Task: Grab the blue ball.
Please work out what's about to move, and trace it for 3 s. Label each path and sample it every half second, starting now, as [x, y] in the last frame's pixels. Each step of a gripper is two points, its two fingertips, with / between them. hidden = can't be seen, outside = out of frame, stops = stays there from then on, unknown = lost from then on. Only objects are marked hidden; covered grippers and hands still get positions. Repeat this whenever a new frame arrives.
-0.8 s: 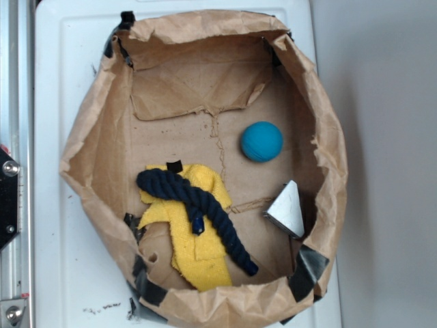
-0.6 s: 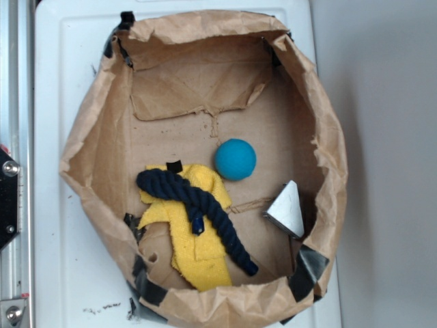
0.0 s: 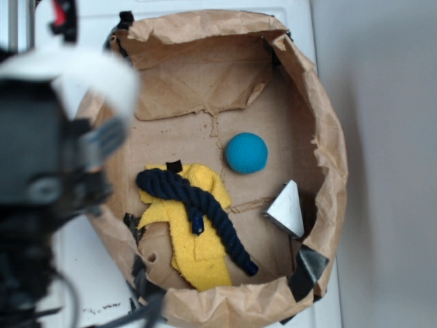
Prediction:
blue ball: [247, 153] [248, 159] [248, 159] [248, 159] [246, 156] [245, 148] [244, 143]
black robot gripper: outside [154, 116]/[146, 197] [197, 115]/[188, 194] [240, 114]/[231, 190] [252, 120]/[244, 184] [249, 123]/[244, 172] [248, 125]/[244, 165]

